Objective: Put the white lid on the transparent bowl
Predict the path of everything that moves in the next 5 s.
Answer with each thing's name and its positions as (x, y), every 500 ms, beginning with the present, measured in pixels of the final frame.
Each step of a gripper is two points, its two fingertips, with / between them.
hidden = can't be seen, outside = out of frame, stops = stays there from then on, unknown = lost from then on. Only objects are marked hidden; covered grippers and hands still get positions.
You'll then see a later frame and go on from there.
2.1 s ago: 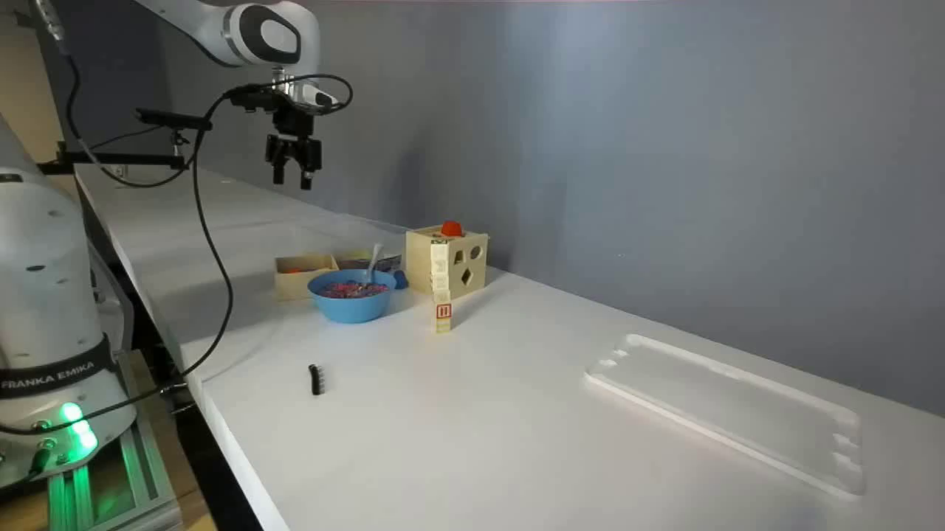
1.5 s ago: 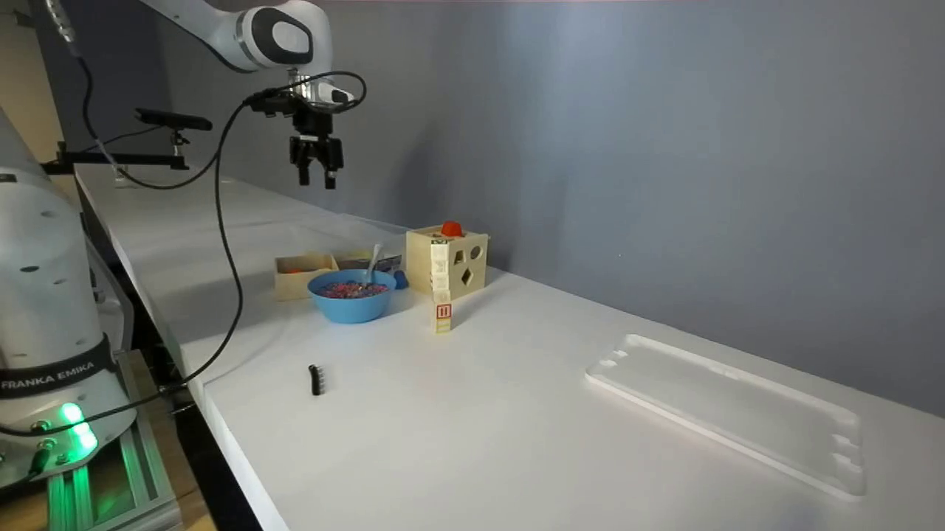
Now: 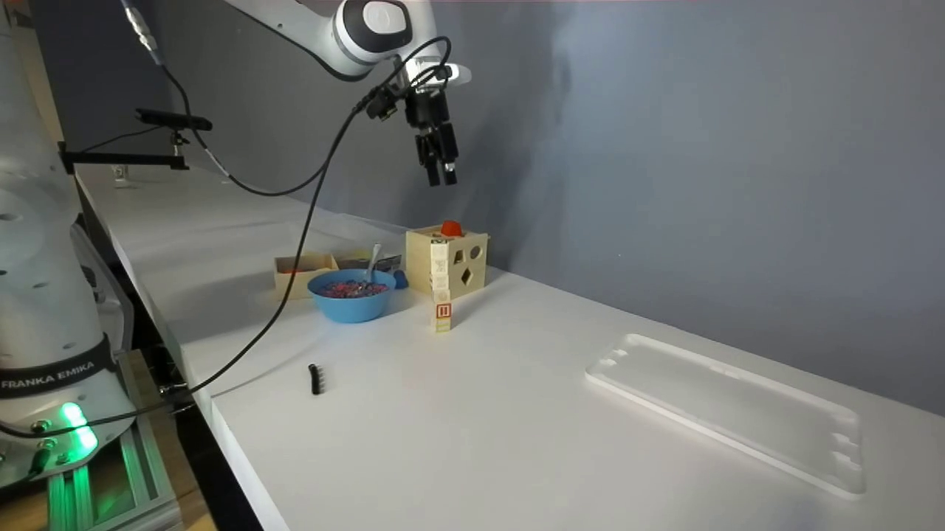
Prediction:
gripper: (452, 183)/(437, 185) (480, 197)/(459, 194) (527, 221)/(490, 214) (527, 224)/(490, 217) (569, 281)/(521, 272) (599, 312)/(547, 304) (607, 331)/(556, 320) (613, 359)/(564, 343) (624, 352)/(577, 336) (627, 344)/(583, 328) (623, 355)/(586, 340)

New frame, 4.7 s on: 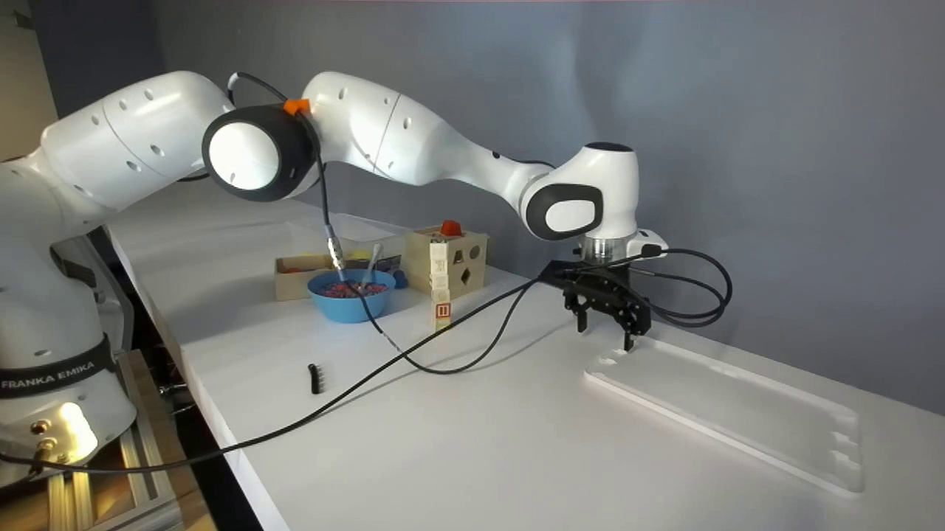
white rectangular lid: (728, 406) (721, 401) (724, 403) (720, 387) (692, 347) (662, 299) (637, 260) (603, 227) (557, 198) (532, 173) (520, 164)
gripper: (626, 347)/(583, 331) (622, 353)/(592, 342) (615, 346)/(608, 344) (615, 332)/(612, 331) (607, 265)/(603, 264) (583, 221)/(579, 220) (575, 177)/(571, 176) (547, 150)/(544, 148) (505, 128)/(502, 126) (474, 108)/(471, 106) (471, 102)/(468, 100)

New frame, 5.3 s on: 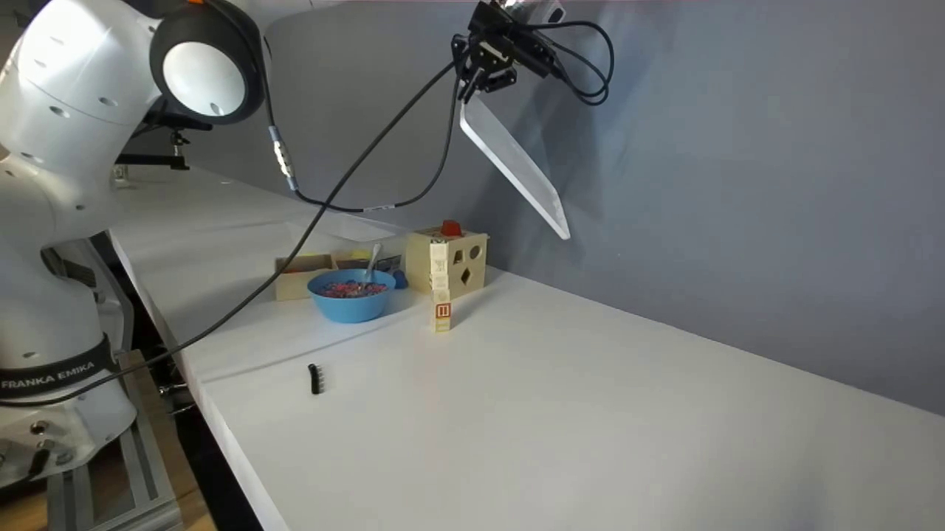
white rectangular lid: (515, 165) (452, 132) (402, 109) (374, 111) (345, 113) (327, 122) (328, 131) (356, 134) (374, 139) (365, 135) (357, 137)
gripper: (464, 103)/(461, 101) (404, 71)/(401, 68) (346, 51)/(344, 49) (309, 53)/(307, 51) (311, 56)/(309, 54) (291, 72)/(288, 69) (283, 84)/(280, 82) (301, 89)/(298, 88) (318, 98)/(315, 98) (316, 97)/(313, 97) (299, 100)/(297, 100)

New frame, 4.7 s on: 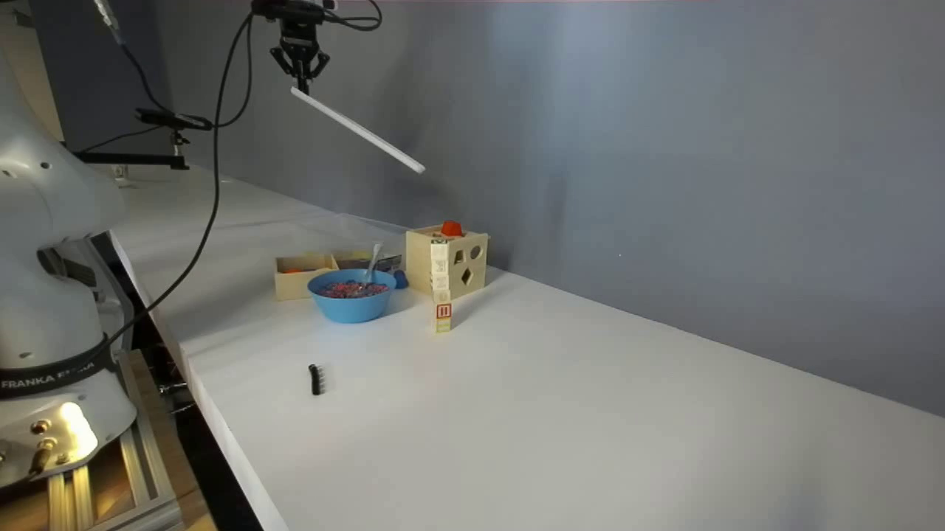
white rectangular lid: (357, 130) (356, 143) (356, 154) (348, 157) (332, 153) (336, 169) (346, 188) (346, 197) (345, 205) (344, 213) (347, 214)
gripper: (307, 95)/(304, 94) (301, 115)/(299, 116) (313, 142)/(311, 143) (310, 144)/(309, 145) (288, 145)/(287, 146) (303, 163)/(302, 165) (314, 175)/(313, 176) (311, 181)/(310, 183) (311, 186)/(310, 187) (315, 190)/(314, 192) (317, 192)/(316, 193)

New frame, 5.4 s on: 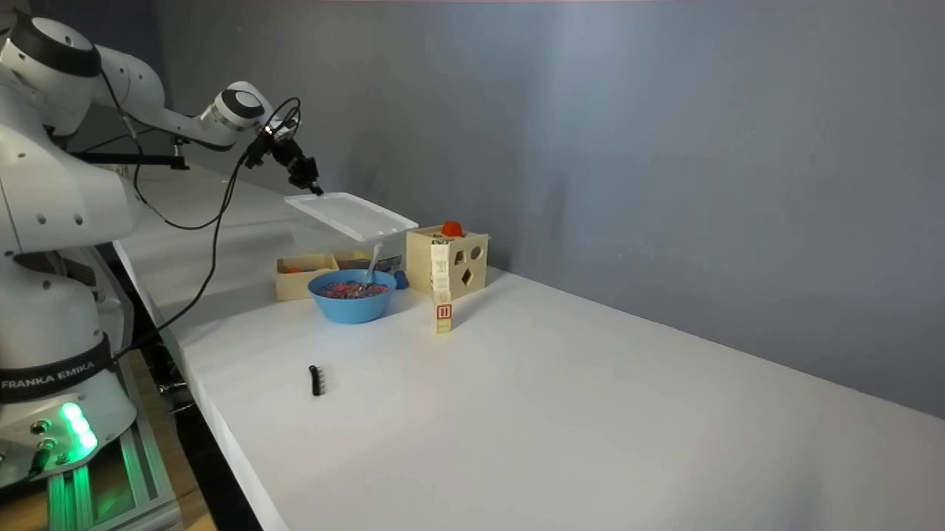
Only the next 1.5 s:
gripper: (320, 192)/(319, 194) (322, 188)/(316, 195) (325, 168)/(314, 183) (333, 140)/(325, 158)

